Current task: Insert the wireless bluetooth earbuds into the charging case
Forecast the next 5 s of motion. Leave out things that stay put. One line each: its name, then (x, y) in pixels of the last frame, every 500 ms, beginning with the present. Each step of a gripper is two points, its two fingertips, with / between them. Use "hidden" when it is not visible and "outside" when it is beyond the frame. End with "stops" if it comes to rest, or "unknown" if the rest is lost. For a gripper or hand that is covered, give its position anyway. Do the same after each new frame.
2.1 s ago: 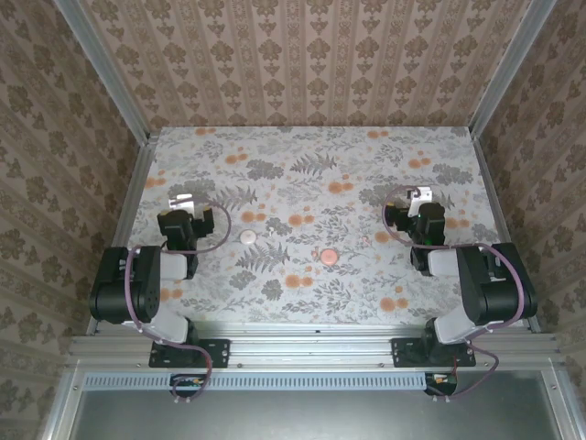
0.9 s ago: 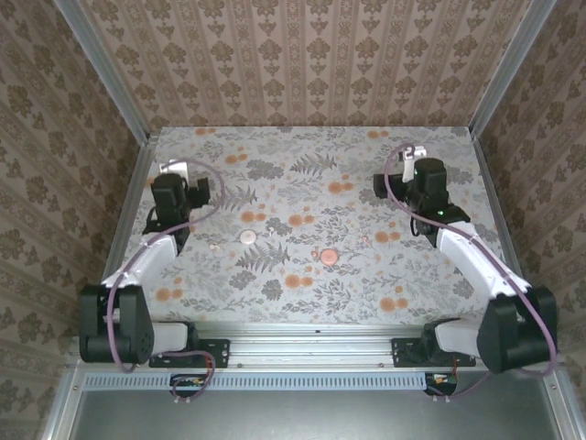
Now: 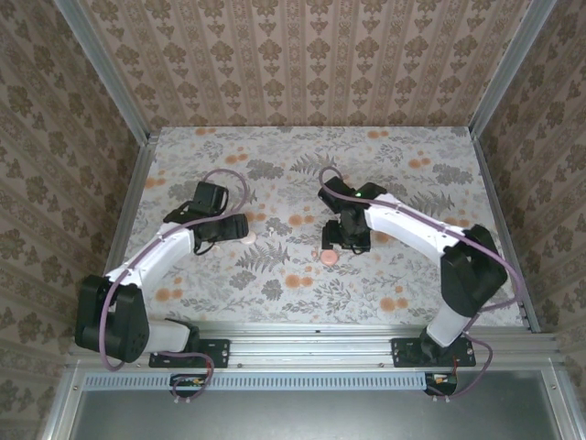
robot's left gripper: (215, 230)/(241, 227) (216, 234)/(241, 231) (217, 236)/(243, 234) (218, 238)/(243, 236) (224, 231)/(246, 229) (239, 218)/(258, 224) (254, 216)/(270, 229) (255, 216)/(271, 231) (264, 218)/(277, 236) (264, 215)/(277, 233) (266, 216)/(277, 230)
robot's right gripper: (331, 247)/(354, 249) (322, 253)/(346, 254) (320, 256)/(343, 256) (321, 259)/(339, 259) (325, 254)/(340, 255) (313, 230)/(327, 233) (297, 218)/(308, 222) (286, 215)/(297, 219) (274, 218)/(284, 221) (269, 220)/(279, 223) (268, 221)/(278, 224)

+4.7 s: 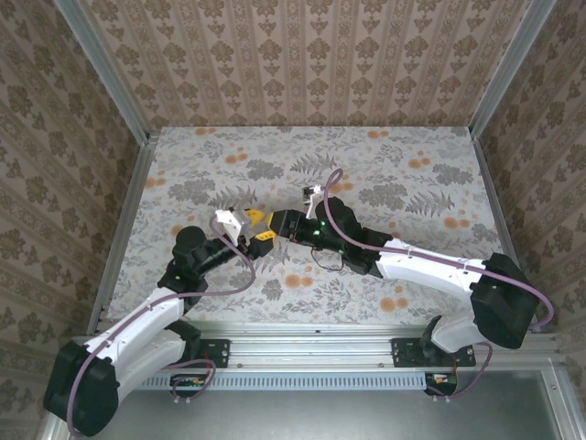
pink charging case: hidden hidden hidden hidden (282, 218) (283, 217) (284, 215) (287, 216) (292, 219) (294, 222) (298, 230)
robot's left gripper: (265, 215)/(276, 230) (267, 217)/(278, 230) (270, 220)/(277, 228) (274, 222)/(278, 226) (277, 222)/(281, 225) (283, 222)/(286, 225) (280, 215)/(282, 218) (284, 219)/(285, 223) (289, 222)/(290, 226) (293, 225)/(294, 229) (292, 219)/(297, 240)
robot's right gripper: (269, 220)/(278, 224) (268, 221)/(277, 225) (267, 221)/(277, 224) (269, 221)/(283, 223) (291, 210)/(306, 210) (312, 209)/(326, 204) (310, 230)/(321, 210) (309, 235)/(312, 213) (302, 235)/(300, 215) (301, 230)/(299, 221) (307, 229)/(307, 225)

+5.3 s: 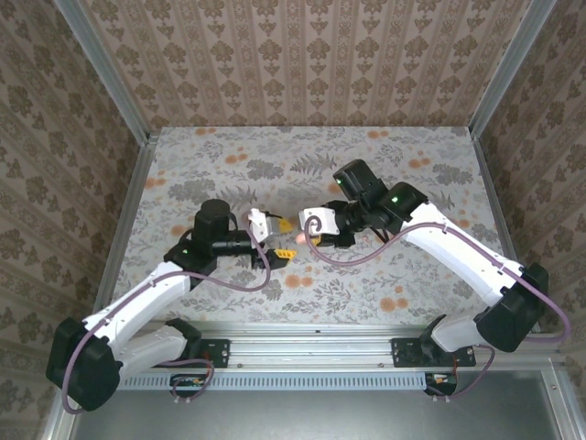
robot's left gripper: (292, 230)/(296, 252) (293, 238)/(296, 259) (298, 244)/(299, 254) (300, 244)/(301, 250) (302, 244)/(302, 249) (301, 239)/(302, 255) (301, 243)/(302, 261) stops
robot's right gripper: (313, 239)/(312, 234) (308, 245)/(307, 240) (306, 248)/(305, 243) (313, 251)/(311, 236) (309, 251)/(306, 237) (308, 245)/(307, 240) (306, 250)/(305, 244) (305, 250)/(304, 245) (305, 249)/(304, 244) (305, 252)/(302, 238) (303, 250)/(301, 232)

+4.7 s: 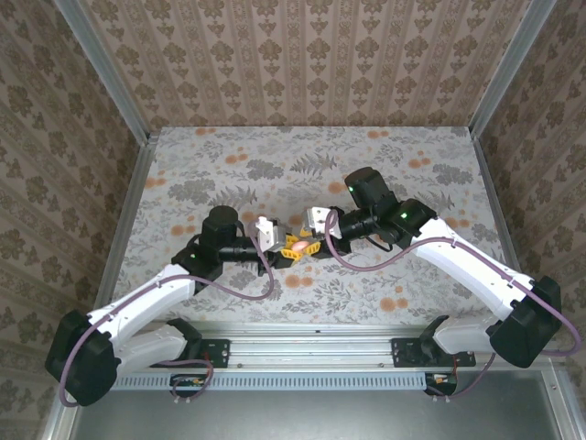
pink charging case: (300, 246) (300, 244) (300, 240) (297, 240) (283, 235) (270, 230) (260, 227) (243, 224) (238, 223) (236, 223) (233, 222)
robot's left gripper: (302, 248)/(303, 254) (301, 247)/(302, 253) (300, 244)/(301, 250) (297, 245)/(298, 251) (279, 236)/(282, 241) (272, 235)/(275, 240) (261, 232)/(265, 235) (243, 228)/(248, 230) (236, 226)/(240, 228) stops
robot's right gripper: (304, 250)/(302, 235) (303, 249)/(301, 231) (305, 228)/(307, 211) (311, 228)/(314, 209) (322, 232)/(330, 218) (331, 239)/(342, 233) (324, 245)/(337, 240) (314, 240)/(328, 239) (298, 240)/(310, 239) (301, 248)/(313, 247) (308, 251)/(321, 249)

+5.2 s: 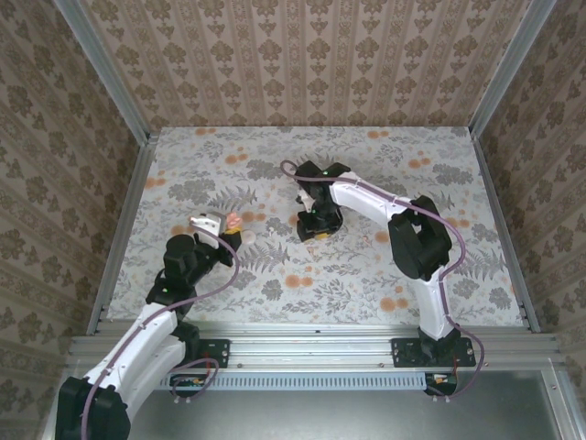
pink charging case: (233, 222) (233, 221) (232, 221) (232, 221) (233, 222) (240, 223) (255, 222) (266, 220) (271, 216) (275, 215) (279, 214)
robot's left gripper: (234, 226)/(239, 228) (233, 225)/(238, 227) (232, 225)/(237, 227) (232, 225)/(237, 227) (233, 225)/(237, 227) (241, 231)/(245, 233) (259, 224)/(263, 226) (268, 224)/(271, 227) (272, 219)/(275, 221) (277, 221)/(280, 223) (284, 221)/(286, 225)
robot's right gripper: (306, 241)/(318, 238) (303, 244)/(314, 240) (303, 250)/(313, 245) (307, 252)/(314, 248) (308, 251)/(313, 248) (314, 245)/(320, 243) (309, 236)/(315, 235) (304, 231)/(309, 231) (301, 220)/(306, 220) (295, 214)/(299, 213) (282, 212)/(285, 210)

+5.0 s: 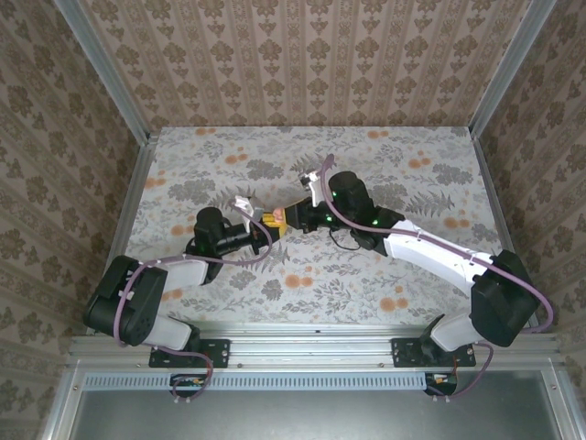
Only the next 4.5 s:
robot's right gripper: (282, 212)/(285, 211) (280, 214)/(284, 212) (281, 211)/(285, 209) (282, 209)/(286, 207) (282, 212)/(286, 209) (280, 214)/(284, 211) (277, 216)/(284, 211) (287, 205)/(297, 200) (296, 217)/(308, 217) (282, 219)/(293, 220)

